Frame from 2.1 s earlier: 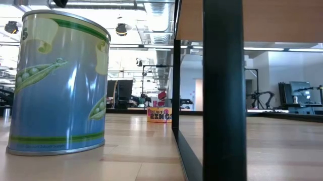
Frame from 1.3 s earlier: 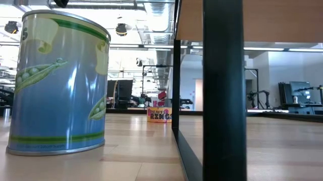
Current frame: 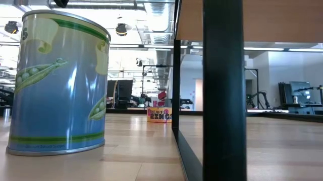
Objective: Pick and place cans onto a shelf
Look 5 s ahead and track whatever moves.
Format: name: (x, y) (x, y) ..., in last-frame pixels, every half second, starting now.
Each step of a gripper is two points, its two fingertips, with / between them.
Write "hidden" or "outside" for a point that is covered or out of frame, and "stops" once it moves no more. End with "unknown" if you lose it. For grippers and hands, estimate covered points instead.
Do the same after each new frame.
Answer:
left gripper: (65, 7)/(63, 7) (81, 14)/(77, 15) (96, 21)/(92, 23) (87, 53)/(73, 55) (68, 83)/(50, 85) (73, 92)/(54, 93) (78, 101)/(58, 101) (78, 101)/(58, 101) (78, 101)/(59, 101) (81, 99)/(64, 99) (92, 78)/(78, 79)

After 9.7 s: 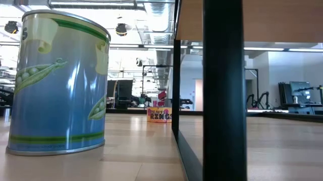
tomato can: hidden hidden hidden hidden (108, 98) (158, 77) (145, 104) (149, 107) stops
left gripper: outside (127, 26)/(123, 27) (101, 70)/(93, 72) (97, 92)/(93, 92) (110, 85)/(106, 84) (156, 57)/(153, 57) (168, 76)/(166, 76) (134, 66)/(132, 67) (128, 78)/(123, 84) (137, 74)/(131, 83) (141, 71)/(136, 82)

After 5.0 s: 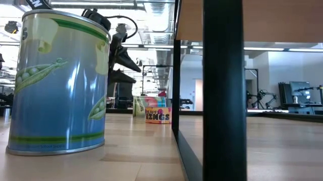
tomato can: (149, 107) (149, 107) (152, 107) (153, 107) (153, 101) (141, 95) (132, 100) (135, 101) (135, 101) (145, 101) (157, 101)
left gripper: (141, 71)/(136, 82) (139, 86)/(134, 96) (142, 96)/(137, 104) (143, 99)/(140, 102) (146, 88)/(144, 89) (142, 81)/(139, 81) (138, 89)/(135, 89) (139, 79)/(136, 81) (132, 67)/(130, 68) (139, 79)/(137, 81) (150, 98)/(147, 100)

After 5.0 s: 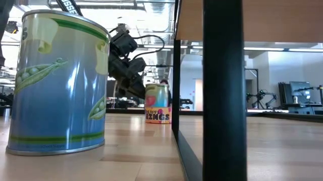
tomato can: (157, 101) (164, 101) (165, 101) (165, 101) (163, 101) (167, 99) (186, 93) hidden hidden hidden hidden
left gripper: (150, 98)/(147, 100) (153, 99)/(150, 101) (137, 83)/(134, 85) (127, 74)/(125, 76) (123, 71)/(121, 73) stops
right gripper: outside (189, 49)/(191, 53) (174, 62)/(176, 65) (164, 73)/(167, 76) (159, 81)/(162, 83) (163, 82)/(165, 83) (181, 74)/(183, 75) outside outside outside outside

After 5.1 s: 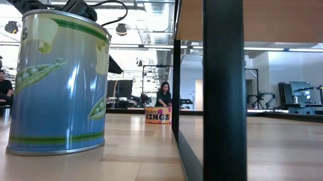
left gripper: (123, 71)/(121, 73) (123, 71)/(121, 73) (123, 71)/(121, 73) (123, 71)/(121, 73) (123, 71)/(121, 73) (123, 71)/(121, 73) (119, 71)/(117, 74) (101, 67)/(99, 69) (81, 61)/(78, 63) (68, 58)/(66, 60) outside

